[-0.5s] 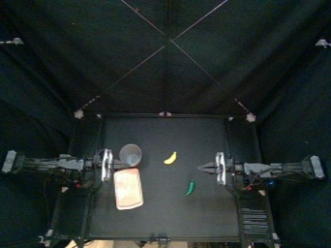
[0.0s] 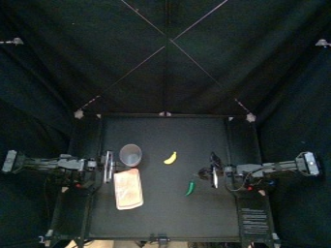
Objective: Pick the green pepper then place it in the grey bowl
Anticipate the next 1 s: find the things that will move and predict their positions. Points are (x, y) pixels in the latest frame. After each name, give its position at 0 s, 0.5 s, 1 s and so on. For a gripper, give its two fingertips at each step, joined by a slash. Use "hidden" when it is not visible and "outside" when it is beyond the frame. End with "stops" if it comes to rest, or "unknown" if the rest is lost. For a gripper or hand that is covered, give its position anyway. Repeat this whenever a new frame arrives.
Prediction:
robot's right gripper: (194, 177)/(194, 177) (194, 186)/(197, 180) (193, 188)/(201, 185)

